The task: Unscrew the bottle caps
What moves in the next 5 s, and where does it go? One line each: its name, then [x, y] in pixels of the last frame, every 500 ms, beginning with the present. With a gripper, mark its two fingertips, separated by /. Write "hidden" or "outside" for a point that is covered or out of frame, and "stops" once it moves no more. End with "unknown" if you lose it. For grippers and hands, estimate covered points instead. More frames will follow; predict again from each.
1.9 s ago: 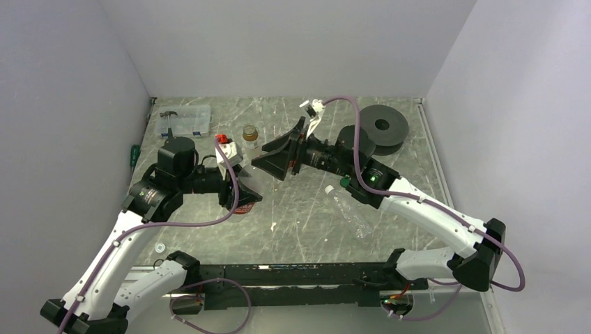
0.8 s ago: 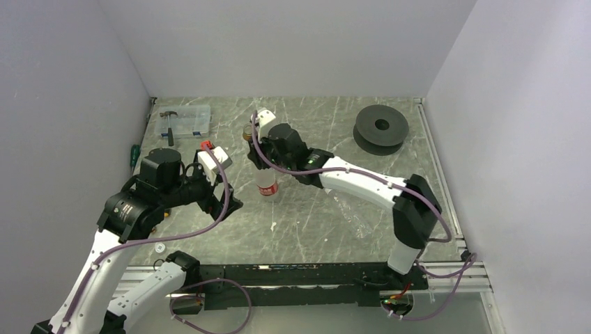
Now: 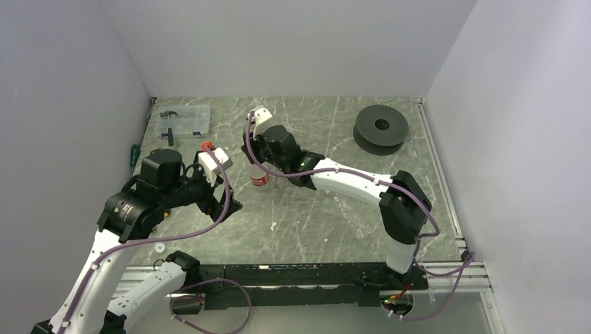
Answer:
clear unlabeled bottle with blue-white cap: [349, 211] [349, 211] [349, 211] [349, 211] [351, 215] [344, 218] [318, 175] [284, 158] [253, 148] [247, 153] [244, 156]
robot's left gripper: [224, 182]/[242, 205] [226, 182]/[243, 206] [228, 183]/[245, 205] [233, 179]/[249, 201] [234, 179]/[250, 201] [235, 179]/[251, 200] [241, 173]/[257, 193] [261, 163]/[271, 182] [257, 156]/[267, 180] [258, 160]/[264, 172] [253, 159]/[259, 173]
robot's right gripper: [244, 147]/[251, 143] [242, 147]/[261, 137] [248, 142]/[275, 129] [311, 166]/[338, 161] [319, 204]/[344, 197] [325, 208]/[340, 204] [300, 150]/[316, 150] [256, 134]/[274, 133] [239, 128]/[257, 128] [232, 131]/[255, 127] [232, 121]/[251, 115]

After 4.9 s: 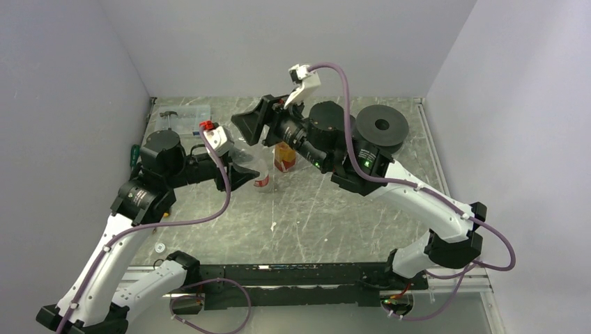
clear unlabeled bottle with blue-white cap: [244, 155] [246, 160] [246, 160] [247, 159] [250, 169] [249, 172] [248, 165] [246, 157] [246, 155] [248, 168] [249, 185]
robot's left gripper: [253, 159]/[259, 173] [252, 162]/[258, 175] [252, 164]/[258, 177] [252, 164]/[258, 176] [260, 176]/[262, 190] [262, 181]/[262, 196] [250, 162]/[256, 175] [249, 162]/[255, 174] [249, 161]/[256, 173] [257, 171]/[261, 184] [263, 194]/[261, 209]
robot's right gripper: [233, 117]/[253, 111] [235, 130]/[245, 126] [239, 126]/[254, 121] [240, 126]/[249, 122] [245, 142]/[249, 135] [246, 150]/[256, 125] [244, 123]/[265, 114] [241, 122]/[251, 119] [241, 123]/[249, 120] [242, 131]/[248, 126] [248, 163]/[248, 147]

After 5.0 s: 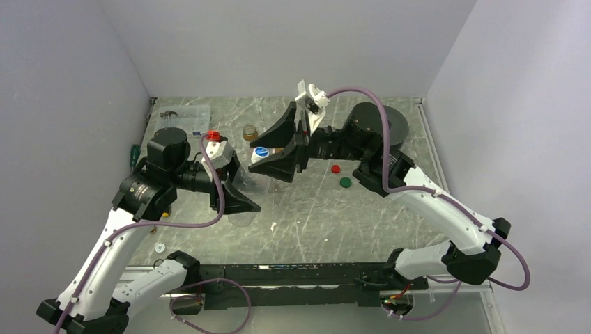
clear unlabeled bottle with blue-white cap: [249, 186] [249, 159] [247, 157] [248, 157] [248, 164] [247, 184] [247, 175] [247, 166] [247, 159] [248, 170] [249, 182]
robot's left gripper: [263, 193]/[261, 207] [253, 165]/[258, 179] [249, 162]/[255, 175] [249, 162]/[256, 175] [254, 172]/[259, 186] [263, 194]/[259, 210] [254, 170]/[258, 184] [247, 162]/[254, 175] [248, 163]/[254, 176] [252, 168]/[258, 181] [263, 187]/[261, 203]
robot's right gripper: [249, 165]/[250, 143] [244, 122]/[266, 111] [241, 131]/[256, 125] [247, 127]/[255, 124] [244, 138]/[251, 132] [249, 175]/[248, 146] [244, 126]/[265, 113] [243, 135]/[256, 129] [245, 131]/[254, 127] [243, 135]/[251, 129] [247, 168]/[248, 144]

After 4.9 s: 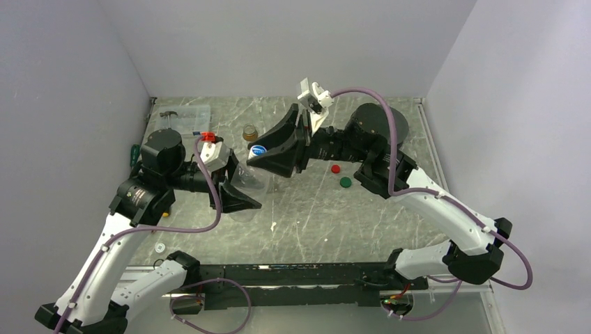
clear unlabeled bottle with blue-white cap: [249, 184] [247, 172] [246, 163] [247, 167] [248, 183] [247, 163] [247, 162] [248, 171] [248, 179] [248, 171] [248, 163]
robot's left gripper: [263, 188]/[261, 203] [256, 169]/[259, 185] [251, 163]/[257, 177] [257, 171]/[260, 186] [262, 190]/[260, 206] [254, 166]/[259, 180] [251, 162]/[257, 176] [257, 172]/[260, 187] [262, 188]/[260, 205] [258, 175]/[260, 190] [252, 169]/[257, 184]
robot's right gripper: [247, 163]/[247, 146] [236, 128]/[263, 111] [240, 131]/[249, 127] [240, 142]/[248, 136] [238, 181]/[245, 148] [237, 129]/[262, 115] [245, 133]/[254, 128] [245, 145]/[252, 137] [247, 166]/[248, 154] [252, 148]/[272, 125] [241, 132]/[256, 123]

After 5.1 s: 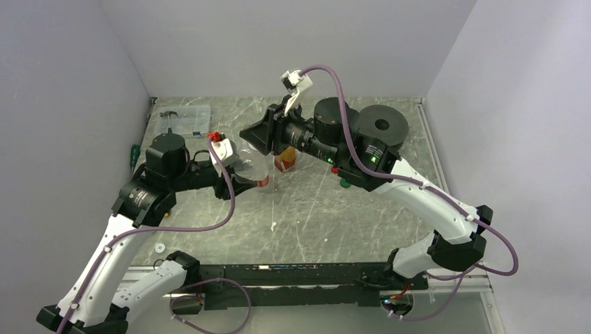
clear unlabeled bottle with blue-white cap: [248, 161] [249, 161] [250, 163] [250, 171] [250, 176] [248, 164] [246, 156] [245, 155] [247, 162] [250, 178] [251, 184]
robot's left gripper: [252, 169]/[257, 183] [252, 169]/[257, 183] [252, 168]/[257, 182] [263, 183]/[263, 198] [264, 190]/[261, 205] [252, 165]/[258, 179] [247, 158]/[254, 171] [246, 158]/[253, 171] [250, 163]/[257, 176] [262, 189]/[261, 205] [263, 193]/[261, 209]
robot's right gripper: [242, 131]/[250, 126] [242, 134]/[256, 126] [244, 133]/[253, 129] [245, 149]/[249, 140] [245, 161]/[254, 129] [247, 117]/[276, 105] [247, 126]/[267, 119] [247, 127]/[258, 123] [247, 131]/[255, 126] [256, 161]/[258, 151] [258, 172]/[259, 141]

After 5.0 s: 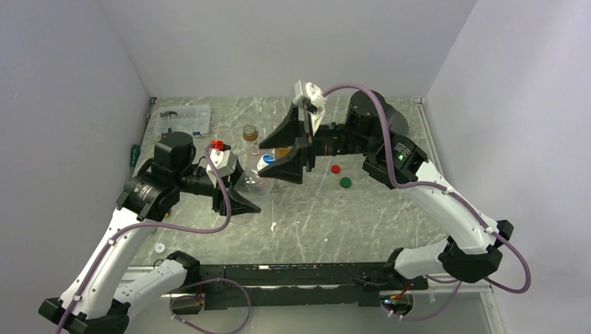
clear unlabeled bottle with blue-white cap: [251, 185] [253, 164] [247, 154] [245, 153] [244, 152] [246, 162] [249, 175] [252, 186] [252, 181] [253, 175] [253, 172]
robot's left gripper: [263, 194]/[261, 209] [256, 172]/[260, 186] [247, 157]/[254, 170] [245, 156]/[253, 169] [244, 155]/[252, 167] [256, 167]/[261, 181] [265, 189]/[262, 205] [264, 196]/[261, 212] [264, 196]/[260, 212] [260, 184]/[261, 199] [258, 177]/[261, 191]
robot's right gripper: [259, 172]/[259, 146] [253, 123]/[277, 106] [247, 123]/[263, 118] [244, 123]/[261, 118] [246, 123]/[255, 121] [252, 133]/[258, 127] [259, 161]/[260, 150] [264, 169]/[262, 158] [269, 170]/[268, 159] [253, 150]/[259, 131] [256, 146]/[268, 127]

